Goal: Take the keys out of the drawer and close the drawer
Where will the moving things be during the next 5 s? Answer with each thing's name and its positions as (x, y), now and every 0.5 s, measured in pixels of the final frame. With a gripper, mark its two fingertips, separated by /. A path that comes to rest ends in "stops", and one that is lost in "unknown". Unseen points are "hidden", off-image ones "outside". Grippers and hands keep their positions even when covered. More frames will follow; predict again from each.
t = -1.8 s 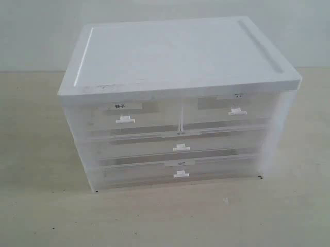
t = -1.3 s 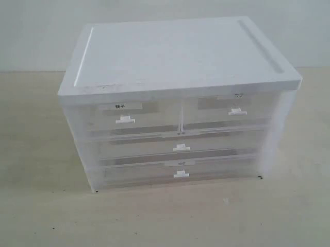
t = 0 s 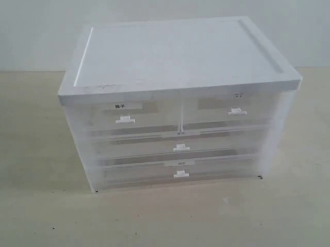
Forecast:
robot's left gripper: outside outside (41, 142)/(44, 143) (117, 146)/(119, 148) (131, 127)/(133, 129) (132, 126)/(133, 127) (132, 126)/(133, 127) (132, 126)/(133, 127) (132, 126)/(133, 127) (130, 125)/(132, 126) (119, 118)/(121, 120)
robot's right gripper: outside outside outside outside (251, 103)/(263, 74) (245, 145)/(242, 123) (246, 136)/(248, 114) (242, 131)/(245, 109) (237, 131)/(240, 110) (234, 114)/(235, 113) (228, 119)/(228, 118)

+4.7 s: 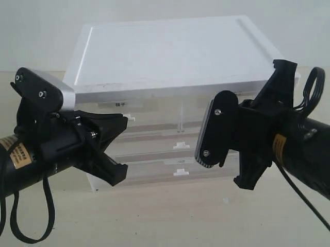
small clear plastic drawer: (226, 96) (224, 95) (224, 95) (224, 94) (224, 94) (225, 100) (226, 106) (227, 107) stops
robot's right gripper: (231, 115)/(232, 114) (223, 131)/(223, 130) (237, 133)/(243, 106) (235, 123)/(237, 109) (241, 113)/(242, 112) (239, 116)/(239, 115) (238, 131)/(238, 130) (248, 115)/(248, 114) (265, 91)/(298, 55) (274, 111)/(292, 74) (227, 120)/(229, 83)

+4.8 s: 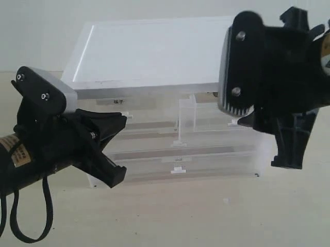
white plastic drawer cabinet: (176, 98) (176, 98) (176, 98) (179, 99) (186, 105) (187, 107) (187, 107) (187, 107) (187, 107) (172, 105) (148, 101)
small clear plastic drawer: (227, 108) (228, 110) (229, 112) (231, 117) (237, 132) (239, 150) (243, 163) (243, 163) (243, 163) (228, 158) (203, 150)
bunch of keys with blue fob: (230, 86) hidden hidden hidden hidden hidden hidden (249, 134) (249, 134) (234, 130) (212, 123)
robot's left gripper: (123, 120)/(125, 121) (126, 123)/(128, 124) (126, 126)/(127, 127) (126, 124)/(128, 126) (133, 128)/(134, 130) (150, 128)/(152, 130) (150, 128)/(152, 130) (150, 132)/(151, 133) (140, 136)/(142, 137) (140, 131)/(141, 133) (140, 134)/(142, 136)
robot's right gripper: (242, 121)/(245, 83) (227, 121)/(228, 85) (222, 134)/(222, 112) (231, 136)/(232, 116) (239, 149)/(239, 129) (222, 180)/(221, 178) (217, 184)/(217, 142) outside outside (289, 72)/(289, 72) (250, 52)/(250, 52)

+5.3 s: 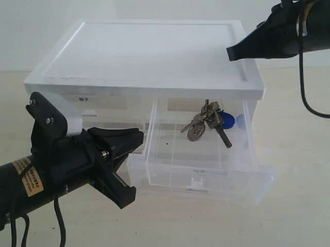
white plastic drawer cabinet: (146, 101) (146, 101) (146, 101) (149, 101) (146, 98) (145, 97) (145, 97) (146, 97) (147, 96) (149, 94) (150, 94)
small clear plastic drawer: (201, 149) (201, 149) (201, 149) (205, 149) (208, 143) (209, 140) (209, 140) (209, 140) (213, 139) (227, 137) (228, 136)
bunch of keys with blue fob: (209, 122) (209, 122) (209, 122) (213, 122) (212, 117) (211, 114) (211, 114) (211, 114) (213, 113) (218, 110) (219, 110)
robot's left gripper: (141, 135)/(142, 137) (116, 113)/(118, 114) outside (49, 78)/(51, 78) (50, 105)/(52, 105) (42, 99)/(44, 98) outside outside outside outside outside
robot's right gripper: (252, 42)/(252, 42) outside (304, 49)/(304, 49) (260, 80)/(260, 80) (245, 71)/(245, 71) (255, 43)/(255, 43) (251, 38)/(286, 19) (199, 128)/(223, 105) (192, 131)/(222, 105) (197, 124)/(207, 116) (203, 100)/(203, 100)

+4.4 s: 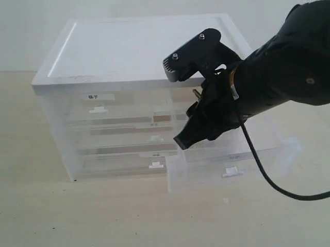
small clear plastic drawer: (227, 137) (228, 136) (229, 134) (226, 134) (223, 134) (224, 132) (216, 139) (212, 144) (222, 141) (224, 138) (223, 138)
bunch of keys with blue fob: (218, 110) (218, 110) (219, 110) (220, 108) (221, 107) (222, 105) (216, 111) (216, 117) (219, 114) (213, 110) (208, 112)
robot's right gripper: (190, 129)/(210, 112) (203, 110)/(204, 110) (190, 121)/(222, 94) (192, 122)/(218, 101) (208, 104)/(208, 104) (195, 105)/(230, 80) (217, 111)/(219, 110) (196, 102)/(197, 102) (197, 120)/(222, 102) (207, 111)/(208, 110) (209, 85)/(210, 84)

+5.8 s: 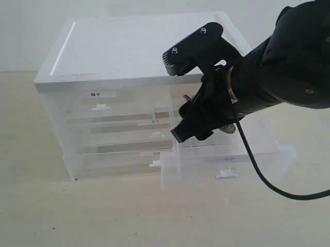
small clear plastic drawer: (223, 137) (223, 138) (222, 138) (222, 136) (222, 136) (223, 135) (226, 135) (229, 135) stops
bunch of keys with blue fob: (209, 111) (208, 111) (207, 111) (206, 109) (207, 110) (208, 111) (210, 111) (214, 103) (219, 90) (208, 77) (196, 69)
robot's right gripper: (186, 123)/(214, 101) (202, 113)/(205, 111) (183, 123)/(211, 101) (201, 110)/(202, 109) (202, 99)/(202, 99) (180, 117)/(207, 97) (192, 110)/(195, 107) (201, 93)/(205, 91) (212, 73)/(216, 71) (199, 63)/(202, 60) (158, 45)/(162, 42)

